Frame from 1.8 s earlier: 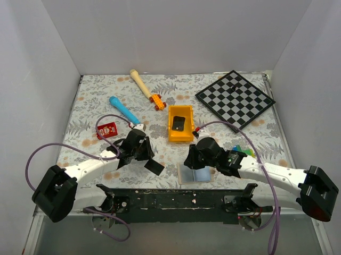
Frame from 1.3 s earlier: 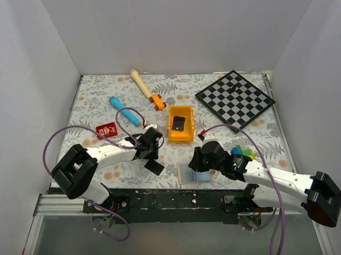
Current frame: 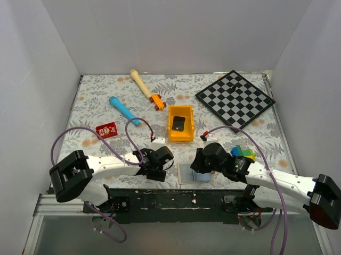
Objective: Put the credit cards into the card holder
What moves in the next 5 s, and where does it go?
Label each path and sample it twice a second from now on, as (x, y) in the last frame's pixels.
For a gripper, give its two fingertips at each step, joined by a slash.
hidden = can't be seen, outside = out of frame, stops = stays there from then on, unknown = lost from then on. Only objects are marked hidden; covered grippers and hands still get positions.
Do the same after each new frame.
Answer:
black credit card: (157, 175) (157, 179) (157, 184) (157, 185) hidden hidden hidden hidden hidden hidden hidden
robot's left gripper: (156, 168)/(160, 169) (157, 174)/(160, 175) (156, 176)/(161, 177) (147, 162)/(154, 161) (136, 156)/(146, 151) (133, 152)/(143, 147) stops
robot's right gripper: (191, 166)/(193, 166) (192, 167)/(194, 167) (192, 167)/(194, 167) (187, 166)/(192, 164) (156, 194)/(165, 178) (156, 197)/(160, 180) (156, 196)/(160, 180) (156, 196)/(158, 181) stops

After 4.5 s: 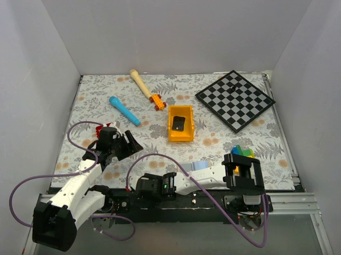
black credit card: hidden hidden hidden hidden hidden hidden hidden hidden hidden (179, 169) (192, 163)
robot's left gripper: (132, 153)/(142, 148) (133, 153)/(142, 148) (133, 152)/(143, 147) (133, 152)/(143, 147) (133, 152)/(143, 146) (134, 153)/(143, 147) (134, 152)/(143, 147) (134, 153)/(144, 148) (134, 153)/(144, 148) (136, 151)/(145, 147) (158, 156)/(165, 155)
robot's right gripper: (156, 195)/(159, 182) (156, 195)/(159, 183) (155, 189)/(158, 178) (154, 187)/(157, 176) (152, 188)/(156, 175) (152, 188)/(156, 178) (155, 188)/(159, 179) (159, 178)/(159, 178) (166, 171)/(166, 171) (174, 165)/(174, 165) (196, 158)/(196, 158)

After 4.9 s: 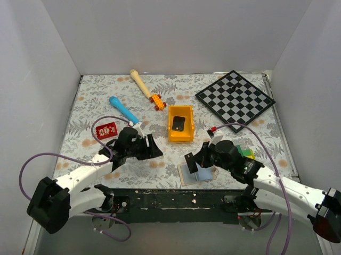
black credit card: (191, 163) (200, 166) (201, 172) (200, 172) (200, 171) (199, 170) (198, 169) stops
robot's left gripper: (154, 155)/(162, 153) (170, 163)/(175, 162) (175, 168)/(177, 168) (176, 173)/(178, 173) stops
robot's right gripper: (192, 157)/(192, 157) (203, 161)/(203, 161) (204, 166)/(204, 166) (203, 166)/(203, 166) (202, 164)/(202, 164) (202, 164)/(202, 164) (201, 163)/(201, 163) stops

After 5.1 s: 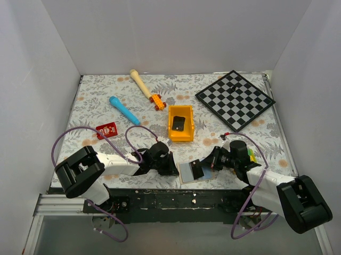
black credit card: (196, 169) (195, 169) (195, 169) (192, 171) (190, 172) stops
robot's right gripper: (199, 163)/(199, 163) (198, 163)/(198, 163) (198, 164)/(198, 164) (194, 166)/(194, 166) (193, 165)/(193, 165) (191, 166)/(191, 166) (192, 164)/(198, 165) (199, 169)/(199, 169) (196, 169)/(196, 169) (193, 169)/(193, 169) (195, 162)/(196, 162)

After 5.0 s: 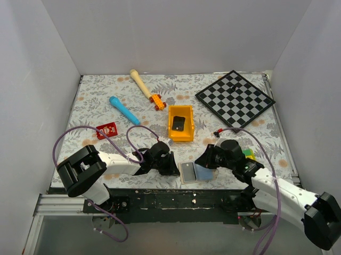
beige card holder with blue sleeves: (197, 172) (197, 171) (198, 171) (197, 170) (195, 168) (188, 168) stops
robot's left gripper: (179, 173)/(180, 173) (180, 173)/(180, 173) (180, 173)/(180, 173) (180, 173)/(180, 173) (179, 173)/(180, 173) (178, 173)/(179, 173) (164, 179)/(165, 179) (159, 178)/(160, 178) (158, 178)/(159, 178) (164, 168)/(164, 168) (180, 154)/(181, 154)
robot's right gripper: (195, 161)/(197, 161) (209, 163)/(221, 164) (211, 167)/(222, 167) (216, 166)/(216, 166) (209, 160)/(209, 160) (189, 161)/(189, 161) (177, 169)/(177, 169) (173, 175)/(173, 175) (167, 174)/(173, 171) (181, 163)/(189, 160) (189, 167)/(198, 166)

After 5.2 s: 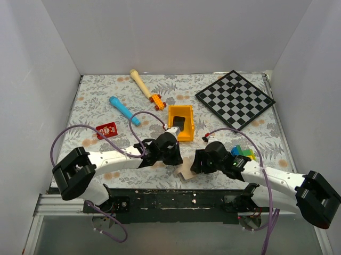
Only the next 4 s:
beige card holder with blue sleeves: (185, 169) (185, 170) (185, 170) (187, 166) (199, 153) hidden (182, 174) stops
robot's left gripper: (182, 161)/(183, 161) (177, 172)/(178, 173) (176, 174)/(177, 174) (170, 172)/(171, 172) (155, 164)/(157, 164) (152, 166)/(154, 166) (151, 167)/(153, 167) (163, 156)/(164, 156) (176, 165)/(177, 165)
robot's right gripper: (191, 168)/(200, 167) (188, 167)/(197, 166) (184, 169)/(189, 168) (187, 166)/(187, 166) (199, 153)/(200, 153) (192, 163)/(193, 163) (171, 172)/(178, 167) (191, 157)/(200, 155) (201, 162)/(201, 162)

